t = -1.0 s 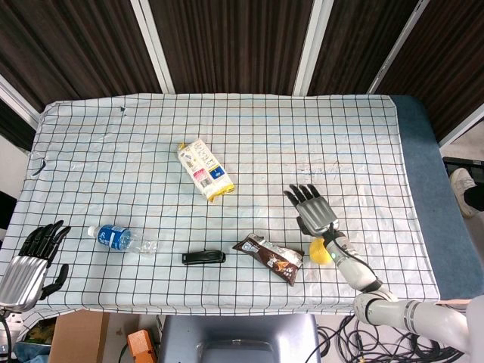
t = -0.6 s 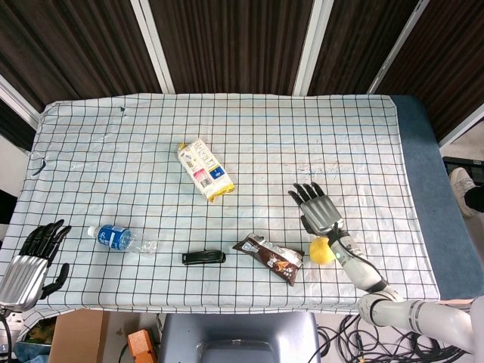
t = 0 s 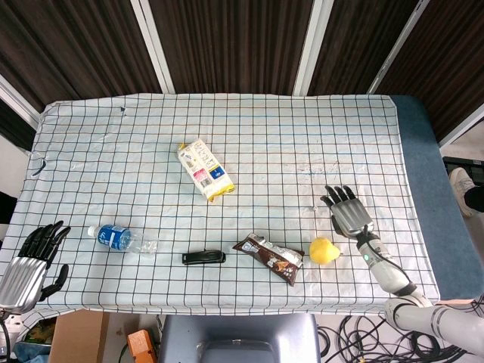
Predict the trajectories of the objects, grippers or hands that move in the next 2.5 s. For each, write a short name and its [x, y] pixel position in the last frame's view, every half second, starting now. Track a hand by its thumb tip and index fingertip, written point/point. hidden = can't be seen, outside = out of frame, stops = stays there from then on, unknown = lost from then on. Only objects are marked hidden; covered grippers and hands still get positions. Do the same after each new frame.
right robot hand: [333, 216]/[321, 198] [330, 221]/[318, 204] [329, 222]/[316, 206] [331, 222]/[318, 205] [350, 232]/[338, 211] [386, 261]/[376, 230]

